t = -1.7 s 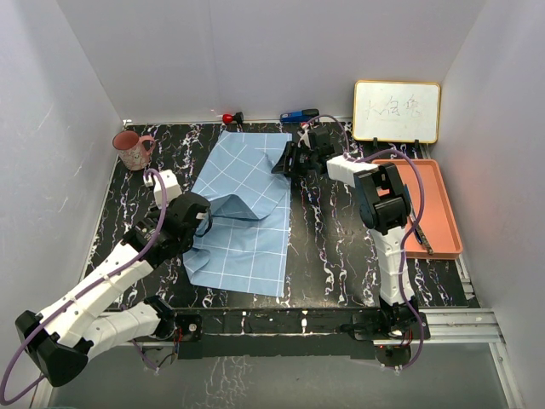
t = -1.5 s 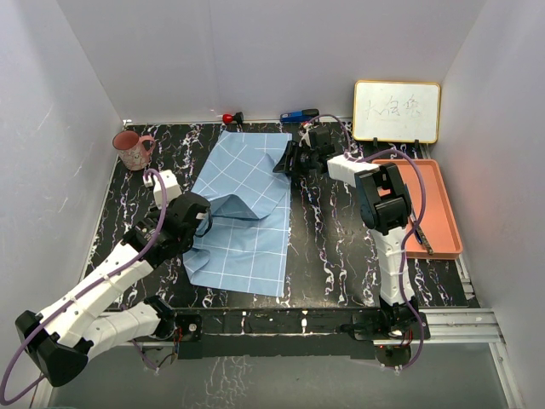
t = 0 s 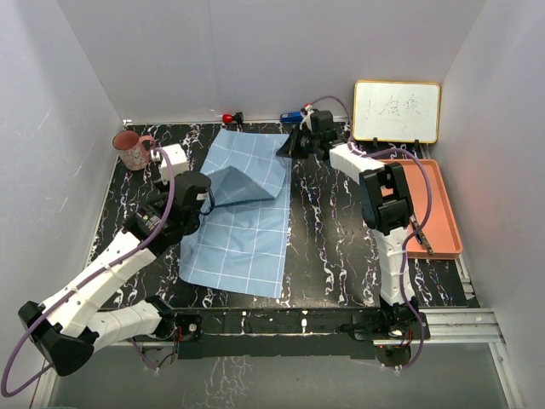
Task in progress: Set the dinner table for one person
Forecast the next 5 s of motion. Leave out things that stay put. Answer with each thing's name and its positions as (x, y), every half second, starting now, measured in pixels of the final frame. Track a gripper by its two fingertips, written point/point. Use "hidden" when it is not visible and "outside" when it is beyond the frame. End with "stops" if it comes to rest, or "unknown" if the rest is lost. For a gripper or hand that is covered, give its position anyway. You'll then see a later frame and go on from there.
blue checked cloth: (242, 216) (250, 185) (260, 151) (297, 154) (299, 175) (294, 192) (288, 208) (281, 224) (279, 230) (280, 226) (274, 212)
robot's left gripper: (178, 187)/(180, 187) (154, 150)/(156, 149) (110, 115)/(113, 114) (91, 62)/(94, 61) (82, 64)/(84, 64) (142, 102)/(144, 102) (182, 145)/(183, 145) (177, 160)/(179, 160) (172, 156)/(174, 155) (177, 157)/(178, 157) (173, 140)/(175, 139)
robot's right gripper: (278, 153)/(279, 153) (323, 78)/(325, 78) (381, 58)/(384, 58) (471, 46)/(475, 46) (493, 74)/(497, 73) (449, 92)/(452, 92) (363, 133)/(366, 133) (351, 143)/(354, 144) (349, 143)/(352, 144) (343, 140)/(346, 141) (333, 127)/(335, 127)

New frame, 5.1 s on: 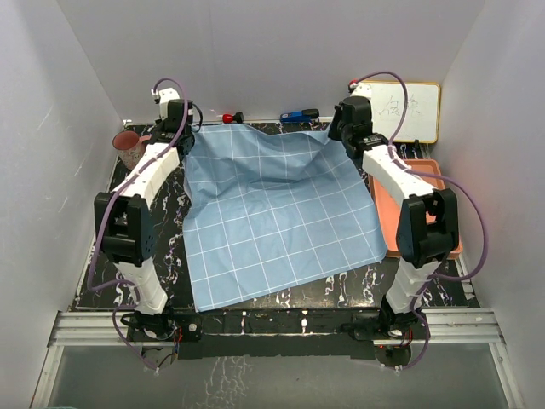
blue checked cloth: (273, 210) (272, 216) (269, 214) (267, 211) (266, 210) (266, 210) (266, 211) (265, 214) (265, 216) (263, 213) (261, 211)
robot's left gripper: (175, 138)/(176, 138) (183, 143)/(184, 143) (166, 151)/(187, 144) (154, 138)/(182, 128) (192, 161)/(194, 160) (212, 182)/(213, 181) (209, 195)/(210, 195) (207, 194)/(208, 193) (201, 192)/(202, 192) (199, 191)/(200, 190) (199, 181)/(200, 180)
robot's right gripper: (331, 126)/(333, 127) (322, 139)/(325, 139) (310, 122)/(325, 126) (314, 104)/(329, 107) (316, 134)/(318, 134) (325, 175)/(327, 176) (330, 183)/(332, 183) (333, 193)/(335, 193) (333, 205)/(336, 205) (330, 209)/(333, 210) (317, 214)/(320, 214)

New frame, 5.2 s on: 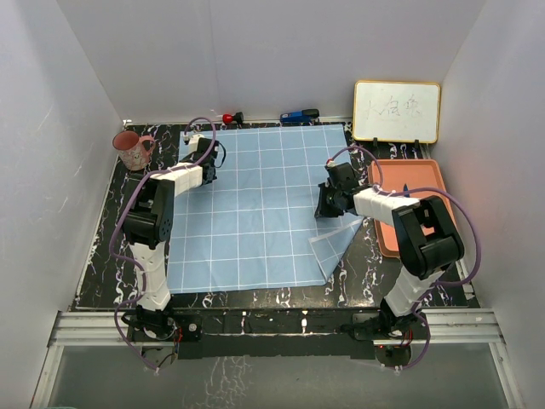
blue checked cloth: (260, 210) (259, 211) (258, 212) (258, 212) (258, 212) (258, 212) (258, 212) (263, 213) (268, 215) stops
robot's left gripper: (199, 180)/(200, 180) (197, 179)/(198, 179) (196, 181)/(197, 181) (186, 187)/(187, 187) (182, 189)/(183, 189) (183, 189)/(184, 189) (183, 189)/(184, 189) (182, 192)/(183, 191) (174, 196)/(175, 195) (180, 194)/(181, 193) (201, 183)/(202, 182)
robot's right gripper: (316, 214)/(318, 215) (317, 226)/(319, 226) (324, 246)/(326, 246) (347, 256)/(349, 256) (335, 239)/(338, 240) (293, 241)/(295, 241) (311, 250)/(314, 250) (322, 251)/(324, 251) (366, 260)/(369, 260) (362, 247)/(365, 247) (331, 224)/(334, 224)

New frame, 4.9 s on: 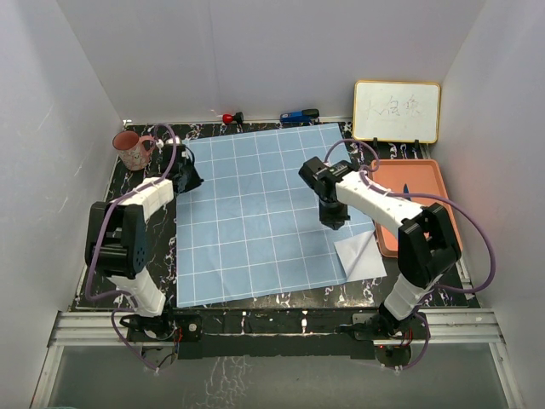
blue checked cloth: (271, 216) (270, 215) (269, 214) (267, 208) (265, 206) (265, 206) (265, 206) (260, 209) stops
robot's left gripper: (198, 182)/(199, 181) (209, 191)/(210, 190) (210, 190)/(211, 190) (208, 183)/(209, 182) (192, 181)/(193, 180) (192, 181)/(193, 180) (191, 182)/(192, 181) (185, 185)/(186, 184) stops
robot's right gripper: (335, 228)/(338, 227) (319, 235)/(322, 234) (307, 239)/(310, 239) (301, 235)/(303, 235) (299, 234)/(301, 233) (301, 235)/(304, 235) (328, 245)/(331, 245) (365, 265)/(368, 264) (349, 242)/(353, 241) (318, 216)/(321, 216) (307, 208)/(309, 208)

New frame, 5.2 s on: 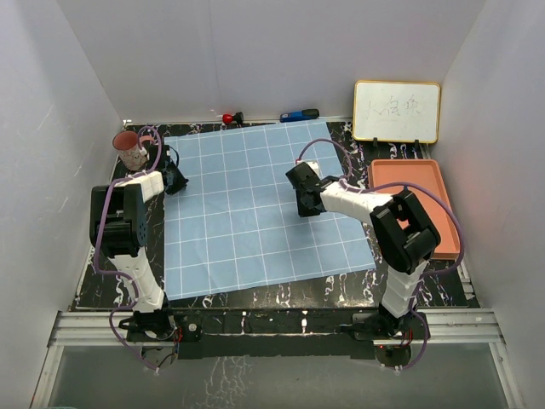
robot's left gripper: (182, 188)/(183, 187) (183, 184)/(184, 183) (184, 179)/(185, 178) (184, 177)/(188, 175) (178, 185)/(192, 178) (179, 173)/(194, 166) (238, 164)/(254, 162) (284, 173)/(300, 175) (280, 182)/(296, 184) (276, 188)/(292, 190) (271, 193)/(287, 195)
robot's right gripper: (307, 213)/(310, 213) (305, 216)/(307, 216) (303, 216)/(305, 216) (300, 215)/(304, 215) (295, 211)/(312, 210) (297, 183)/(320, 184) (329, 159)/(352, 163) (380, 164)/(401, 173) (366, 183)/(385, 192) (367, 189)/(385, 196) (365, 194)/(382, 201)

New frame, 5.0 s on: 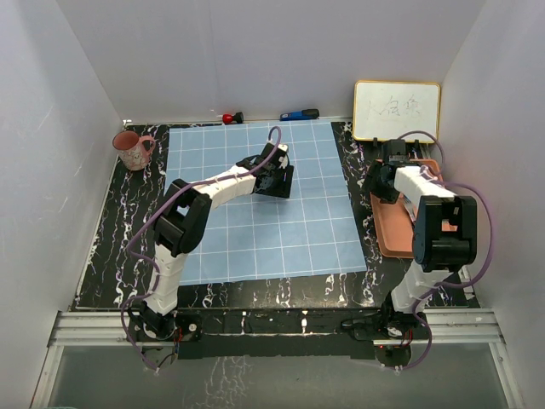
orange tray: (415, 208) (410, 209) (407, 212) (403, 212) (398, 207) (393, 201) (382, 194) (362, 189) (355, 188) (347, 187) (341, 186)
metal knife: (417, 226) (410, 226) (405, 228) (403, 229) hidden hidden hidden (382, 208) (375, 204) (368, 200) (363, 197)
blue utensil: (413, 214) (408, 215) (402, 216) (398, 216) (398, 211) (398, 207) (391, 201) (375, 196) (372, 194) (370, 193) (368, 192)
robot's left gripper: (271, 193)/(287, 195) (268, 192)/(284, 195) (266, 192)/(283, 195) (266, 192)/(283, 195) (264, 193)/(281, 196) (263, 193)/(281, 196) (263, 193)/(280, 196) (261, 193)/(279, 195) (260, 193)/(277, 196) (259, 192)/(277, 195) (265, 172)/(284, 174)
robot's right gripper: (365, 194)/(382, 201) (370, 196)/(373, 197) (369, 195)/(372, 196) (370, 194)/(373, 195) (373, 180)/(376, 181) (367, 175)/(370, 176) (339, 176)/(342, 177) (322, 176)/(325, 176) (305, 178)/(308, 178) (304, 176)/(314, 176) (322, 140)/(335, 142)

